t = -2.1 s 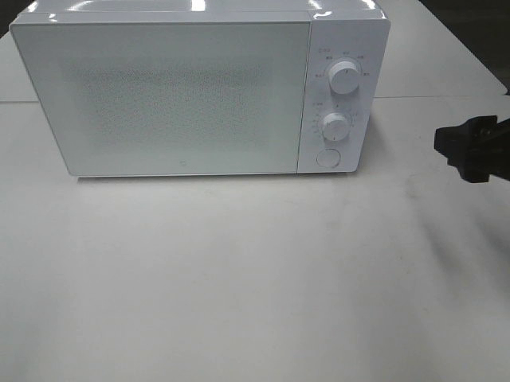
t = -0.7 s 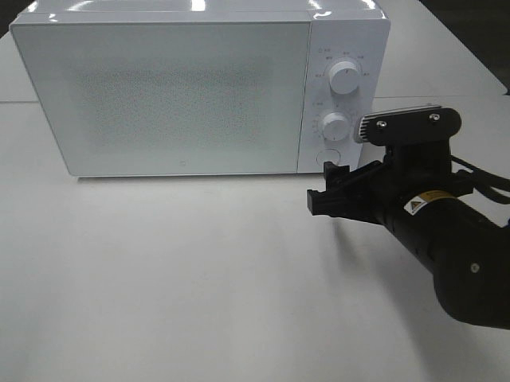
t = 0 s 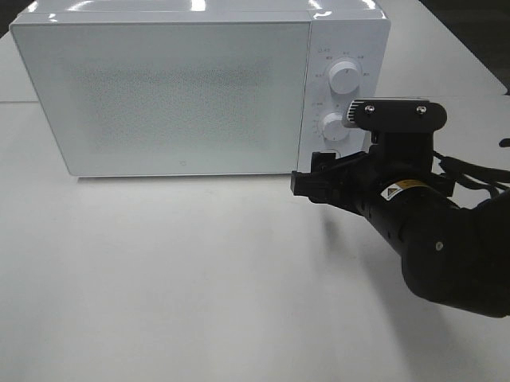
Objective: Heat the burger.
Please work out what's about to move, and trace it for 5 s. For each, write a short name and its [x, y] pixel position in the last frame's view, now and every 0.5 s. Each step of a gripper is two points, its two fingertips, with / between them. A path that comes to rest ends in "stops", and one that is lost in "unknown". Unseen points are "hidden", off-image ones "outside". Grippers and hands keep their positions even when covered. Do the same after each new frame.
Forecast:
white microwave door: [172, 99] [172, 99] [172, 99] [172, 99] [172, 99] [172, 99] [172, 99] [172, 99] [169, 107] [164, 122] [128, 154]
black gripper: [315, 157]/[325, 157] [325, 162]/[331, 168] [339, 164]/[339, 173] [337, 177]/[338, 186] [332, 168]/[333, 176] [325, 163]/[326, 171] [321, 159]/[322, 167] [322, 156]/[322, 164] [322, 154]/[323, 162] stops

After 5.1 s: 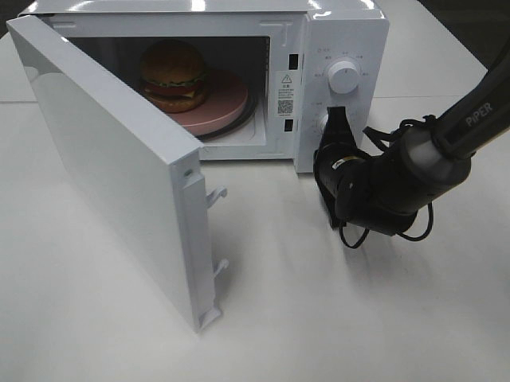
white microwave door: [120, 162] [110, 169] stops
black gripper: [323, 152]/[324, 160] [323, 150]/[324, 158] [319, 159]/[321, 166] [315, 168]/[319, 174] [316, 181]/[321, 186] [322, 202]/[328, 207] [368, 210]/[373, 204] [358, 205]/[360, 197] [337, 193]/[340, 186] [311, 181]/[318, 175] [285, 169]/[295, 165]

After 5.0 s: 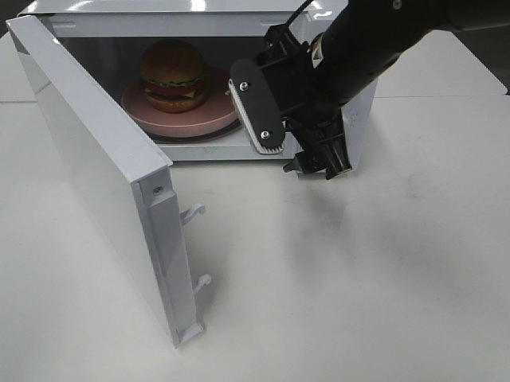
burger: [174, 76] [174, 76] [174, 76] [174, 76] [174, 76] [179, 75] [196, 72] [182, 80] [183, 86] [186, 88] [186, 92]
pink plate: [185, 101] [185, 101] [185, 101] [185, 101] [185, 101] [188, 100] [200, 99] [189, 109] [191, 115] [194, 116] [194, 122]
black gripper: [285, 169]/[295, 165] [262, 159]/[268, 161] [239, 149]/[241, 157] [225, 140]/[227, 155] [218, 131]/[220, 152] [213, 124]/[217, 148] [213, 124]/[214, 138] [203, 136]/[204, 148] [209, 141]/[210, 153] [216, 141]/[217, 153] [222, 146]/[223, 157]

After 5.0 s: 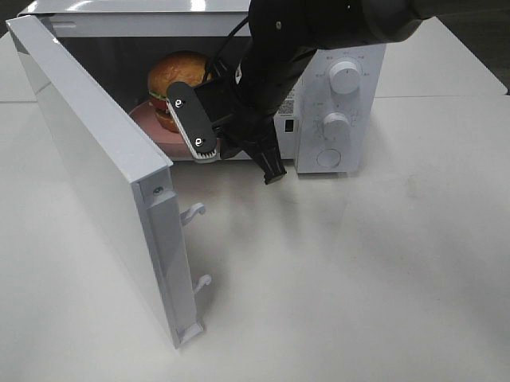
burger: [186, 92] [182, 90] [199, 97] [226, 103] [259, 108] [297, 116] [342, 126] [396, 132] [457, 126] [496, 118] hidden
pink plate: [194, 122] [194, 123] [210, 132] [237, 142] [272, 151] [313, 164] [364, 183] [420, 195] [484, 187] [506, 170] [508, 169]
black gripper: [222, 146]/[223, 157] [230, 146]/[231, 157] [253, 155]/[254, 166] [286, 167]/[288, 179] [326, 182]/[329, 194] [367, 203]/[372, 218] [409, 235]/[418, 255] [463, 258]/[473, 280] outside outside outside

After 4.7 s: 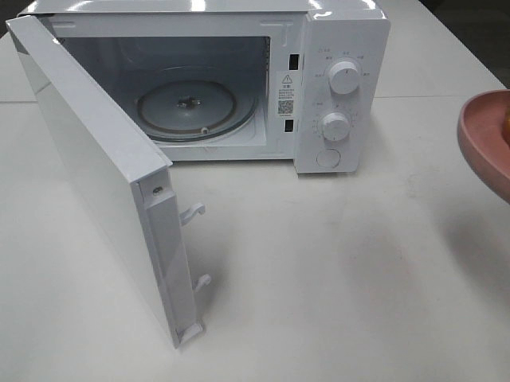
pink plate: [508, 163] [508, 173] [508, 179] hidden [508, 271] [508, 278] [508, 283] stops
black gripper: outside outside outside [508, 232]/[508, 251] [503, 263]/[499, 283] [490, 288]/[483, 311] [481, 286]/[469, 311] [475, 270]/[457, 298] [467, 256]/[449, 287] [473, 255]/[460, 287] [492, 261]/[481, 293]

